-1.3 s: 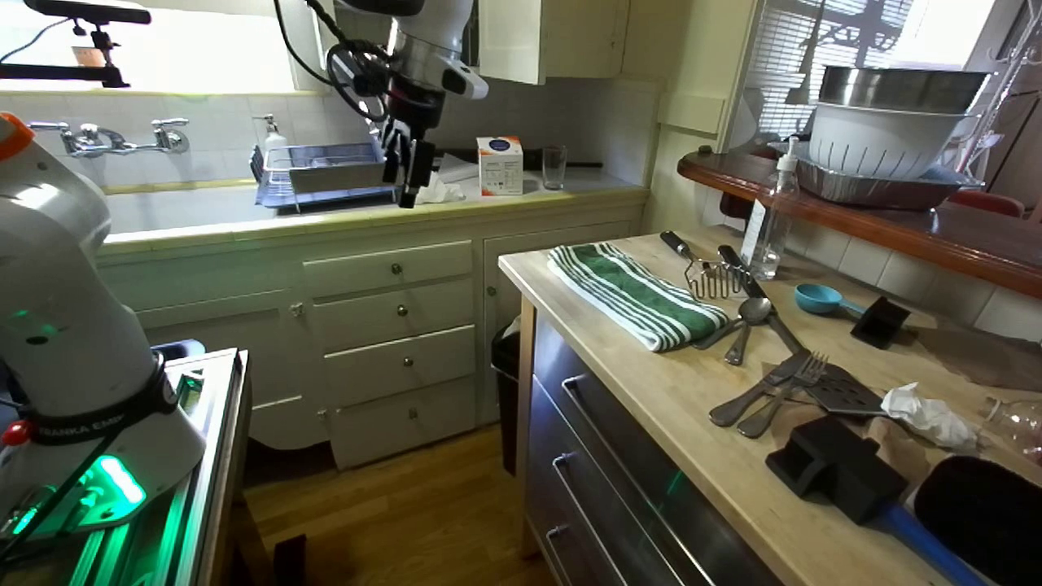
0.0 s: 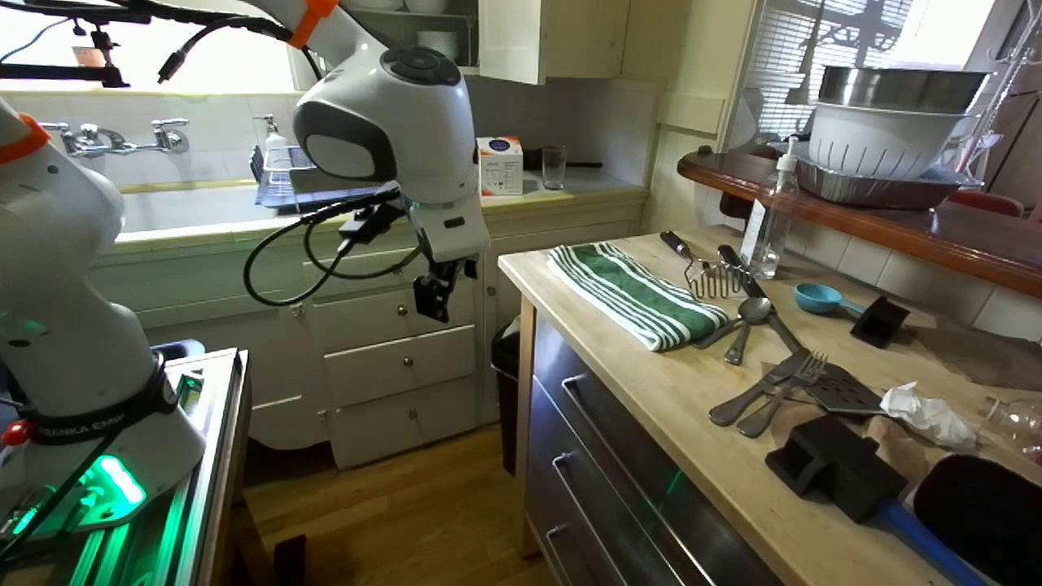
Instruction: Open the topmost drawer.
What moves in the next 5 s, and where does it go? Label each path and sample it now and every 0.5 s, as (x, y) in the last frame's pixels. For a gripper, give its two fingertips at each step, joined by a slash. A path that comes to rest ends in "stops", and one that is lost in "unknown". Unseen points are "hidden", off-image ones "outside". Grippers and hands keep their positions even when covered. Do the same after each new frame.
gripper: (442, 320)/(469, 279) (447, 329)/(476, 288) (476, 412)/(521, 366) (516, 430)/(562, 381) (534, 434)/(581, 386) (557, 464)/(605, 420) (584, 485)/(618, 452) (596, 490)/(624, 459) (609, 491)/(627, 469) (615, 483)/(623, 474) (574, 499)/(581, 493)

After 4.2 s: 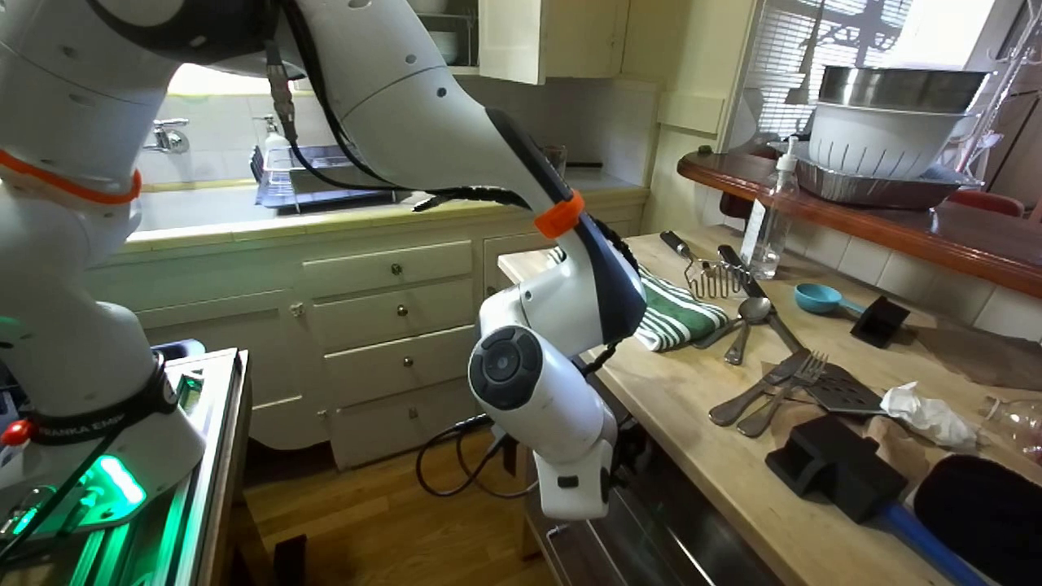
stainless steel utensil drawer: (638, 459) (632, 461) (616, 464) (595, 467) stops
gripper: (619, 482)/(628, 471) (605, 486)/(613, 479) (541, 512)/(549, 506) (478, 537)/(496, 526) (460, 517)/(515, 478) (435, 495)/(500, 436) (531, 423)/(561, 369) (571, 396)/(573, 388) (545, 440)/(545, 439) (544, 453)/(544, 453) (538, 471)/(538, 470)

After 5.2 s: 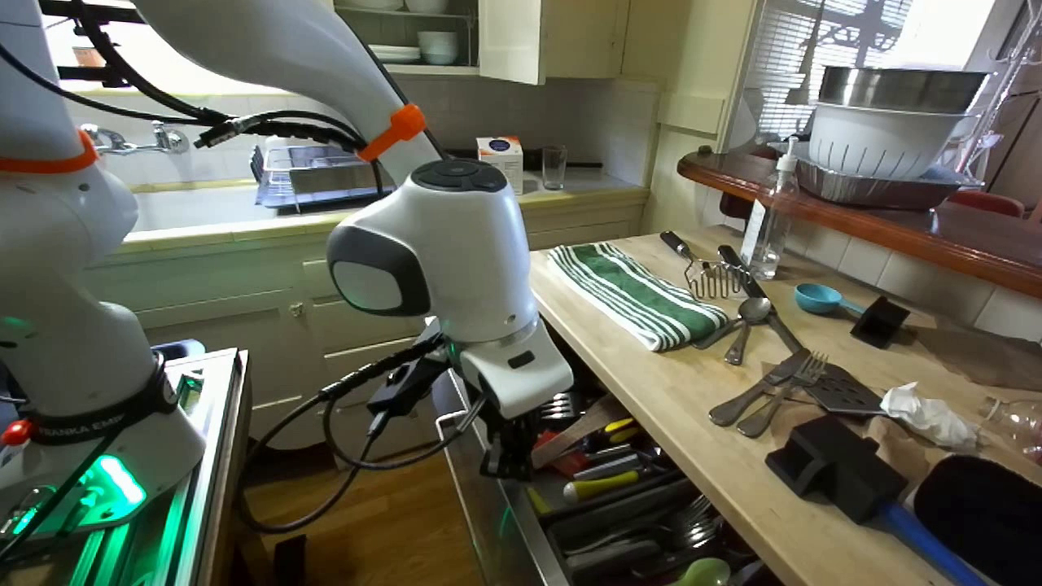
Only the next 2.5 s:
stainless steel utensil drawer: (584, 467) (558, 469) (532, 470) (526, 470) (519, 470) (515, 470)
gripper: (523, 477)/(524, 476) (452, 485)/(452, 484) (471, 464)/(471, 464) (527, 421)/(537, 397) (594, 341)/(583, 297) unknown

